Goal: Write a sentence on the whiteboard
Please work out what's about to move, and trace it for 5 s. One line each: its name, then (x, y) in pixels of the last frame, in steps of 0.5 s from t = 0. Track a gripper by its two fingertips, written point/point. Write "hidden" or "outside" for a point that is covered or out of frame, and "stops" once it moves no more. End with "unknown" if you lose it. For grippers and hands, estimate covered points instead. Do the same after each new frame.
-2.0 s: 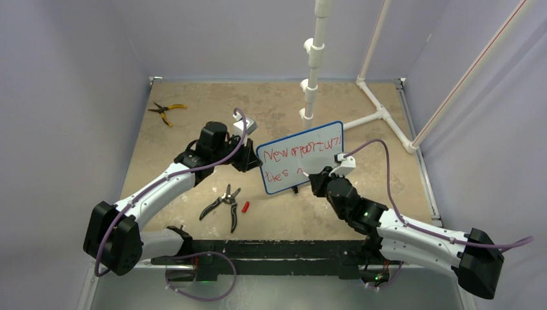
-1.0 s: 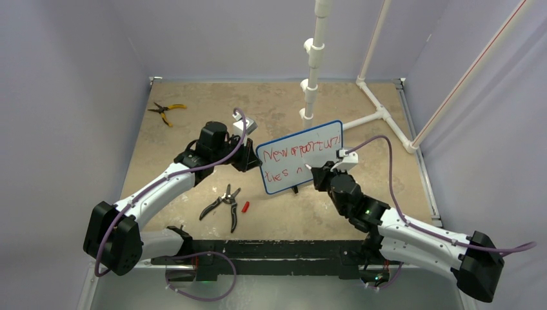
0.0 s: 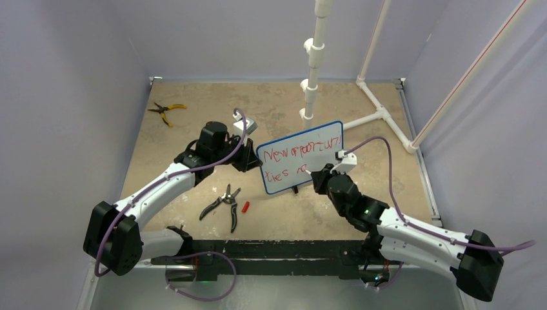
white marker pen: (316, 176) (319, 170) (319, 172) (321, 175) (322, 170) (323, 173) (324, 174) (327, 172) (328, 170) (323, 171) (321, 173)
robot's right gripper: (314, 172)/(315, 172) (317, 166)/(318, 167) (317, 168)/(318, 168) (319, 172)/(320, 172) (320, 163)/(321, 163) (321, 168)/(322, 168) (321, 171)/(322, 171) (324, 163)/(326, 163) (326, 165)/(327, 165) (321, 167)/(322, 167) (317, 167)/(318, 167)

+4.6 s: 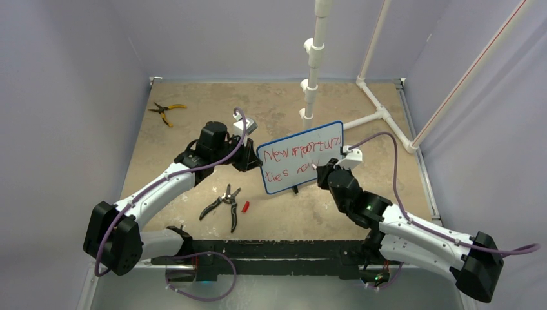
white marker pen: (321, 171) (321, 174) (321, 176) (323, 173) (325, 173) (327, 173) (327, 172) (329, 172) (325, 173) (304, 179) (287, 184)
robot's left gripper: (261, 162)/(262, 163) (261, 162)/(262, 163) (261, 162)/(262, 163) (261, 162)/(262, 163) (261, 162)/(262, 163) (261, 162)/(262, 163) (261, 162)/(262, 163) (261, 162)/(262, 163) (250, 154)/(259, 160) (273, 170)/(279, 184) (278, 190)/(282, 207)
robot's right gripper: (319, 167)/(320, 167) (317, 167)/(318, 167) (317, 171)/(319, 171) (323, 166)/(324, 166) (326, 170)/(327, 170) (326, 168)/(328, 169) (326, 167)/(327, 167) (327, 168)/(328, 168) (325, 165)/(326, 166) (295, 181)/(296, 180) (279, 189)/(280, 188)

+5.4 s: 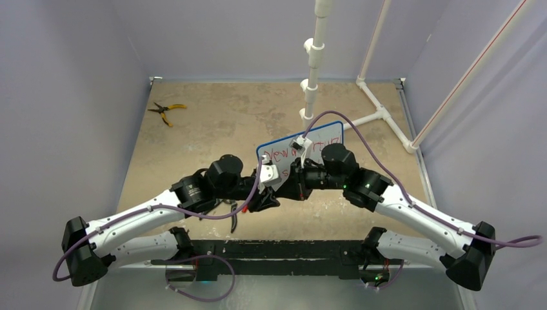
white marker pen: (285, 184) (285, 181) (288, 181) (292, 182) (295, 185) (296, 185) (298, 184) (298, 184) (298, 185) stops
red marker cap: (245, 206) (245, 206) (245, 206) (245, 206) (245, 206) hidden hidden hidden hidden hidden (259, 205)
robot's left gripper: (279, 197)/(280, 204) (279, 196)/(280, 198) (288, 198)/(289, 200) (292, 197)/(293, 198) (266, 194)/(275, 200) (241, 198)/(251, 201) (241, 200)/(249, 203) (242, 203)/(249, 205) (242, 206)/(248, 208) (244, 206)/(246, 207) (265, 205)/(266, 206)
robot's right gripper: (276, 192)/(276, 191) (278, 188)/(285, 178) (282, 181)/(288, 176) (287, 175)/(287, 175) (296, 172)/(296, 172) (299, 171)/(299, 171) (301, 170)/(301, 170) (300, 171)/(301, 171) (301, 171)/(301, 171) (301, 172)/(301, 172) (295, 176)/(296, 176)

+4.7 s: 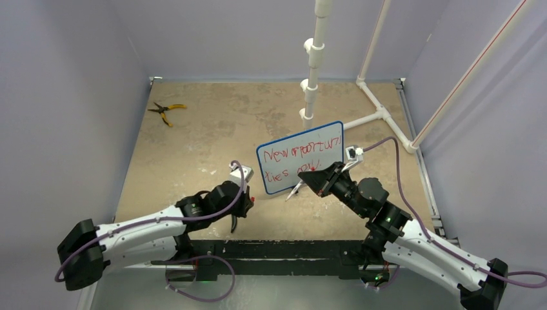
white marker pen: (298, 186) (296, 190) (293, 194) (294, 194) (293, 194) (292, 194) (290, 194) (290, 193) (290, 194) (293, 198) (294, 199)
red marker cap: (251, 201) (265, 208) (277, 213) (278, 214) (278, 214) (277, 213) (277, 211) (280, 208) (281, 209) (283, 215) (285, 215)
robot's left gripper: (251, 203)/(252, 203) (272, 210)/(273, 211) (275, 215)/(276, 216) (276, 216)/(277, 217) (277, 216)/(277, 217) (276, 215)/(277, 216) (276, 212)/(277, 213) (280, 209)/(281, 210) (281, 209)/(282, 210) (281, 199)/(287, 209) (280, 209)/(288, 223)
robot's right gripper: (300, 173)/(300, 173) (292, 180)/(293, 180) (294, 182)/(294, 182) (294, 181)/(294, 181) (294, 181)/(294, 181) (292, 182)/(292, 182) (289, 182)/(289, 182) (288, 183)/(289, 183) (287, 184)/(287, 184) (290, 191)/(290, 190) (293, 187)/(293, 187)

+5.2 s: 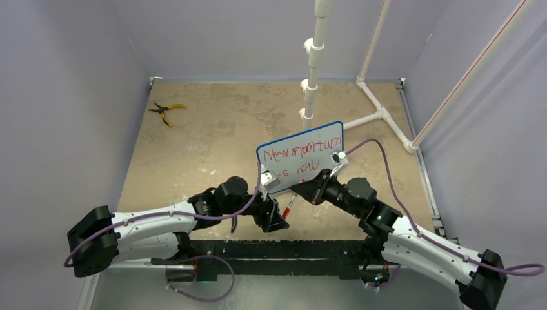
white marker pen: (294, 198) (293, 197) (292, 197) (288, 197) (287, 200) (285, 202) (283, 204) (283, 202) (274, 180) (253, 175) (242, 168)
red marker cap: (285, 214) (285, 213) (283, 213) (280, 214) (279, 216) (279, 219) (277, 220) (275, 218) (270, 198) (252, 193) (243, 185)
robot's left gripper: (281, 211)/(289, 225) (288, 216)/(290, 220) (287, 218)/(287, 220) (284, 217)/(284, 218) (283, 222)/(284, 224) (283, 224)/(283, 225) (281, 225)/(281, 226) (279, 223)/(280, 225) (276, 203)/(277, 205) (257, 198)/(259, 199) (246, 191)/(248, 191)
robot's right gripper: (292, 186)/(293, 186) (291, 186)/(291, 186) (289, 187)/(290, 187) (284, 189)/(284, 188) (283, 194)/(283, 194) (280, 196)/(280, 196) (278, 198)/(278, 198) (277, 196)/(278, 196) (282, 205)/(290, 199) (287, 191)/(301, 186) (300, 167)/(321, 168)

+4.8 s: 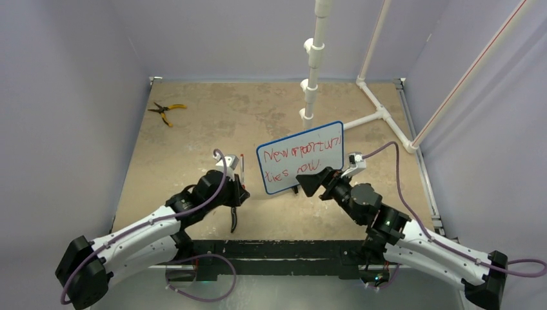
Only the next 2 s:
white marker pen: (243, 170) (242, 163) (246, 159) stops
red marker cap: (243, 188) (245, 178) (252, 171) stops
robot's left gripper: (246, 193)/(248, 194) (246, 179)/(248, 179) (231, 170)/(249, 168) (196, 135)/(221, 129) (182, 136)/(211, 134)
robot's right gripper: (297, 176)/(315, 175) (320, 148)/(342, 152) (346, 138)/(369, 147) (352, 138)/(375, 149) (353, 138)/(376, 148)

